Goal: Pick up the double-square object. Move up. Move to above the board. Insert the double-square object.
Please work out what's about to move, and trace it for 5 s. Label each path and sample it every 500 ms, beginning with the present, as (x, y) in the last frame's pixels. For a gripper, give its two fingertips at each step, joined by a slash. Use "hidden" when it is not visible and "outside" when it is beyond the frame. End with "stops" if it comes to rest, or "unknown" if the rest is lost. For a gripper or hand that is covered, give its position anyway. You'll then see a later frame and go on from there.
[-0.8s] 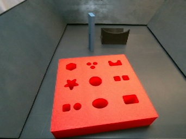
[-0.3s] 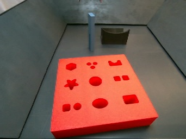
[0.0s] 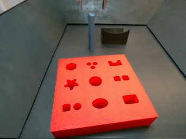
blue double-square peg: (92, 32) (92, 32) (92, 32) (92, 32) (91, 33) (91, 32) (91, 20) (92, 7) (93, 0) (91, 0) (87, 0)
gripper: (103, 10)/(84, 10) (102, 19)/(82, 20) (101, 25)/(82, 26) (96, 25)/(87, 26) (95, 25)/(86, 26) (96, 26)/(87, 27) (96, 13)/(87, 14) outside outside outside outside

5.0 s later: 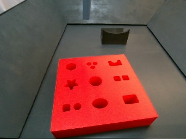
blue double-square peg: (87, 0) (99, 4) (108, 16) (112, 27) (125, 39) (128, 44) (130, 48) (131, 52) (132, 54) (130, 52) (128, 54)
gripper: outside outside outside (126, 13)/(110, 11) (138, 35)/(122, 30) (141, 39)/(128, 33) (139, 43)/(130, 36) (144, 51)/(136, 42) (141, 52)/(135, 44) (140, 50)/(133, 42) (136, 51)/(129, 42)

